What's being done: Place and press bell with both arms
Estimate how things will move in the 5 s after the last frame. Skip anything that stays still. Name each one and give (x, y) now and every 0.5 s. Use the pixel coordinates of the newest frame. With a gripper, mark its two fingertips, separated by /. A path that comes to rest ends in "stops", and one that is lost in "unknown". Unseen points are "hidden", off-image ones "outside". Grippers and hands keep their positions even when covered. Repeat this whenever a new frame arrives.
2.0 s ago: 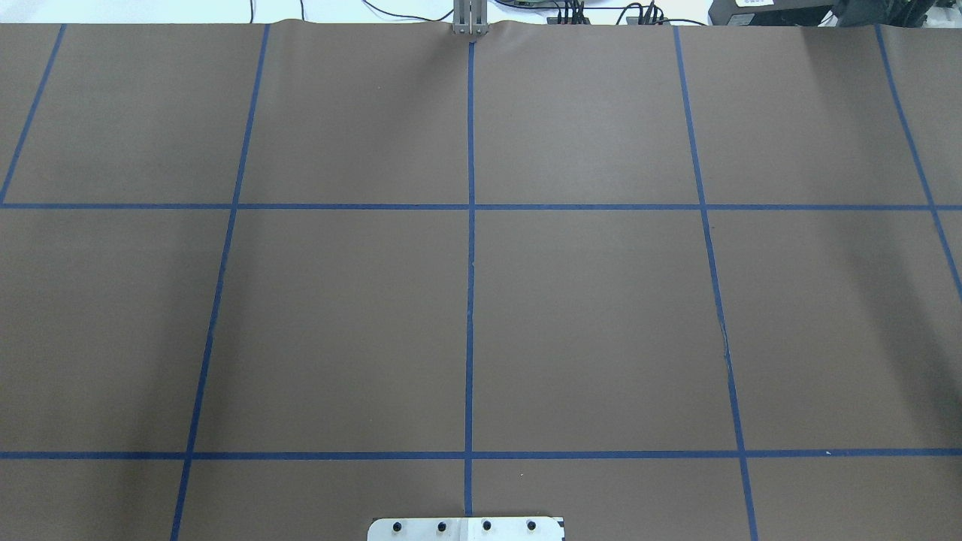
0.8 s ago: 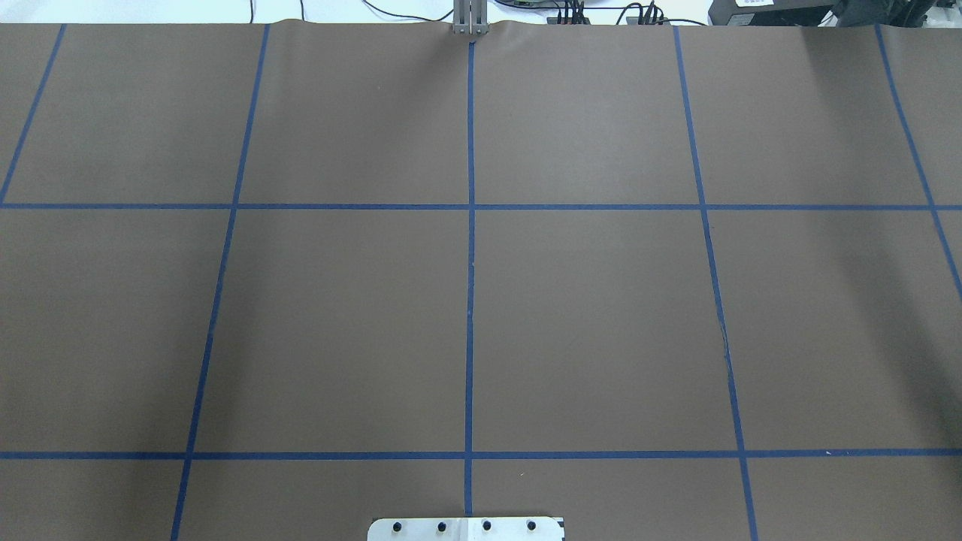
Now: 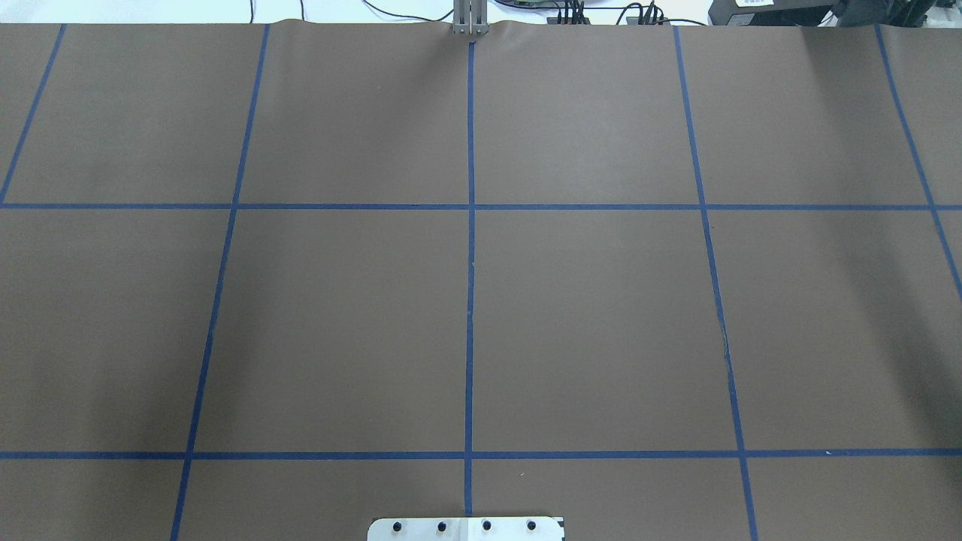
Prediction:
robot's right gripper: outside (954, 188)/outside (924, 190)/outside (923, 190)/outside (924, 191)/outside (925, 193)/outside (927, 196)/outside (929, 200)/outside stops

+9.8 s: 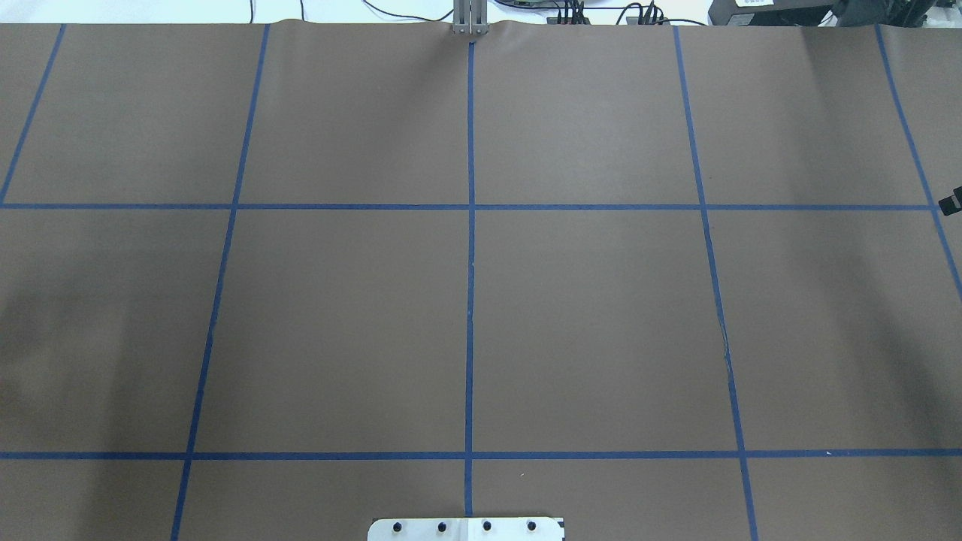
light blue bell: hidden (26, 237) (160, 200) (295, 201) (371, 218) (451, 242) (464, 253) stops
robot's left gripper: outside (4, 244)/(45, 248) (145, 198)/(189, 197) (311, 206)/(354, 202) (393, 229)/(431, 224) (438, 245)/(476, 240) (446, 256)/(484, 251) (445, 258)/(491, 253) (440, 216)/(495, 209) (363, 140)/(419, 129) (198, 114)/(253, 113)
robot's right gripper: (938, 213)/outside (937, 212)/outside (935, 210)/outside (934, 208)/outside (934, 208)/outside (934, 209)/outside (935, 210)/outside (935, 210)/outside (927, 198)/outside (874, 160)/(926, 156) (784, 145)/(835, 142)

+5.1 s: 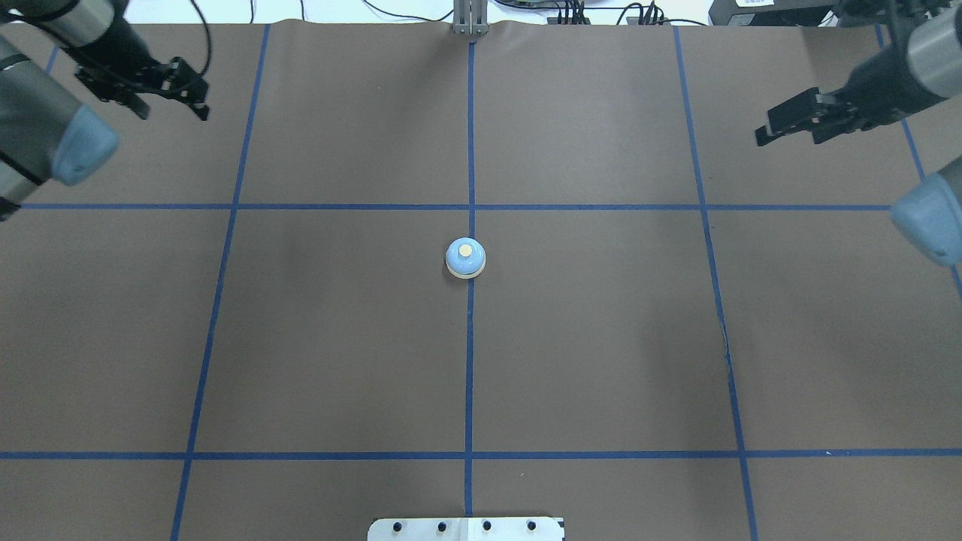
robot's left gripper: (162, 112)/(216, 114) outside/(14, 144) outside outside stops
robot's right gripper: (760, 143)/(811, 142) (647, 139)/(706, 139) (554, 168)/(617, 165) (480, 210)/(527, 206) (471, 235)/(471, 235) (468, 241)/(468, 241) (466, 244)/(466, 244) (464, 252)/(464, 252) (465, 255)/(465, 255) (466, 258)/(466, 258) (460, 253)/(460, 253)

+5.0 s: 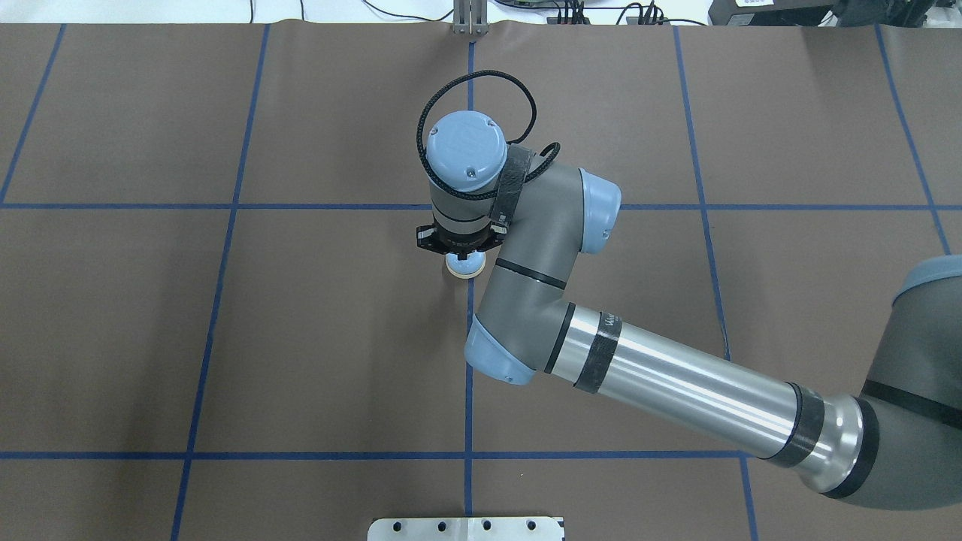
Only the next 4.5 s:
robot's right gripper: (461, 254)/(461, 254) (466, 225)/(473, 225) (558, 175)/(603, 174) (710, 133)/(764, 124) (901, 139)/(954, 125) outside outside stops

